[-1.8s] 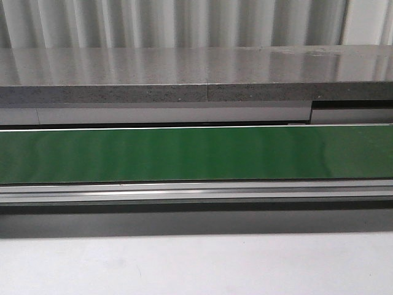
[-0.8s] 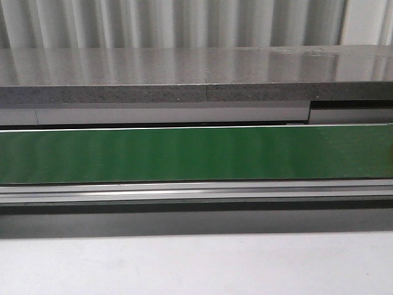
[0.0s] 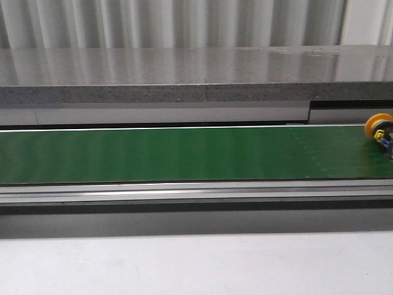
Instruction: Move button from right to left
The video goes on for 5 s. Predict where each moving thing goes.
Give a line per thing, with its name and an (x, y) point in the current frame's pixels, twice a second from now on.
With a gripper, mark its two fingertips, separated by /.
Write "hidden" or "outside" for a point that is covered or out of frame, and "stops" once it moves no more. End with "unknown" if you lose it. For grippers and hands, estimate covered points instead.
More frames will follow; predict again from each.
yellow push button with blue base: (391, 138) (372, 139) (354, 140) (332, 140) (311, 141) (290, 141) (270, 142) (249, 142) (226, 142) (205, 143) (194, 133)
robot's left gripper: outside outside outside outside outside outside outside (26, 82)/(76, 77) (152, 118)/(201, 112) (178, 157)/(227, 151) (181, 167)/(208, 165)

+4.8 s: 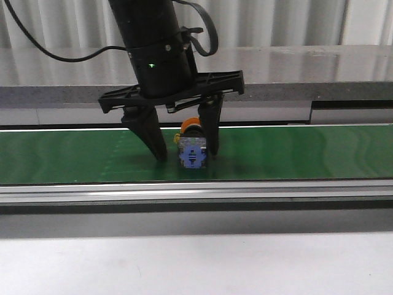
yellow push button with blue base: (193, 143) (197, 117) (106, 79) (11, 60) hidden hidden hidden hidden hidden hidden hidden
robot's left gripper: (171, 170)/(212, 167) (187, 144)/(212, 141) (95, 88)/(119, 87) outside outside outside outside outside outside outside outside

